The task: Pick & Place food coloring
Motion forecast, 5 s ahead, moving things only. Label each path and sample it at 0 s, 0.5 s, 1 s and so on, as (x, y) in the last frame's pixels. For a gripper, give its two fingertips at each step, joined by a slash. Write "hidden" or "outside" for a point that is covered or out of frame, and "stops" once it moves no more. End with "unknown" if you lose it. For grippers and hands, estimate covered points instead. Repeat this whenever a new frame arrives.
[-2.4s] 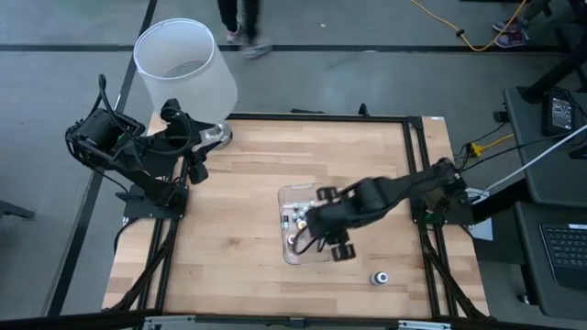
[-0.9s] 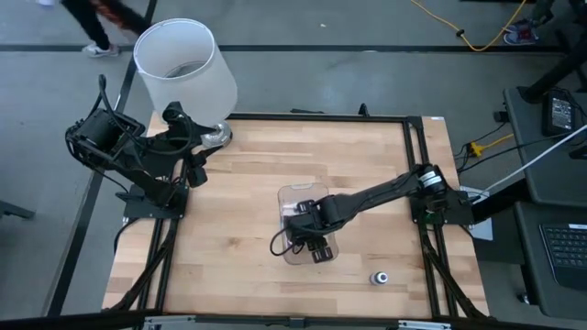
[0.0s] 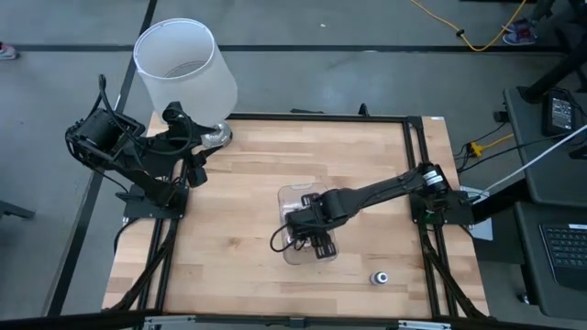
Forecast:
robot's right gripper: (314, 239)/(310, 226) (357, 232)/(359, 216) (387, 257)/(386, 241) (376, 282)/(383, 261) (375, 284)/(384, 268) (377, 285)/(383, 274) (377, 286)/(381, 277) (384, 266)/(387, 255) (348, 242)/(347, 231) (329, 249)/(327, 239) (327, 250)/(323, 241)

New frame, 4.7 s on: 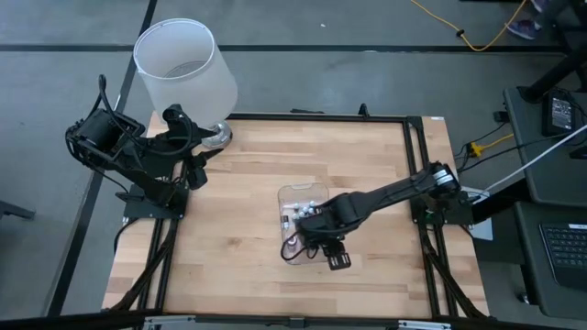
robot's left gripper: (217, 135)/(223, 149) (218, 135)/(223, 149) (218, 136)/(223, 150) (218, 136)/(223, 150) (209, 128)/(214, 141) (228, 176)/(228, 176) (229, 176)/(229, 176) (227, 185)/(227, 186) (234, 182)/(234, 183) stops
robot's right gripper: (328, 251)/(325, 241) (327, 251)/(323, 241) (325, 250)/(322, 241) (327, 252)/(322, 239) (330, 206)/(329, 195) (360, 168)/(361, 168) (357, 169)/(357, 168) (357, 169)/(357, 168) (358, 171)/(358, 170) (379, 171)/(379, 171) (374, 182)/(374, 182)

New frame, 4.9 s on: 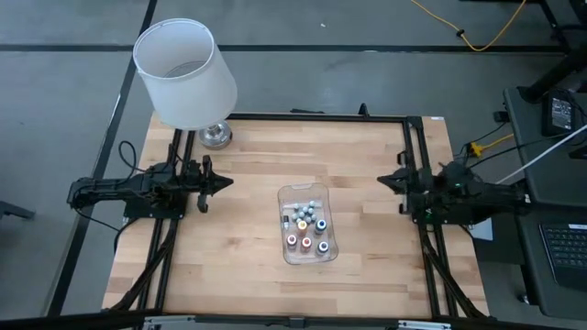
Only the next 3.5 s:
robot's right gripper: (378, 178)/(378, 178) (366, 191)/(366, 191) (361, 193)/(361, 192) (361, 192)/(361, 192) (368, 186)/(368, 185) stops

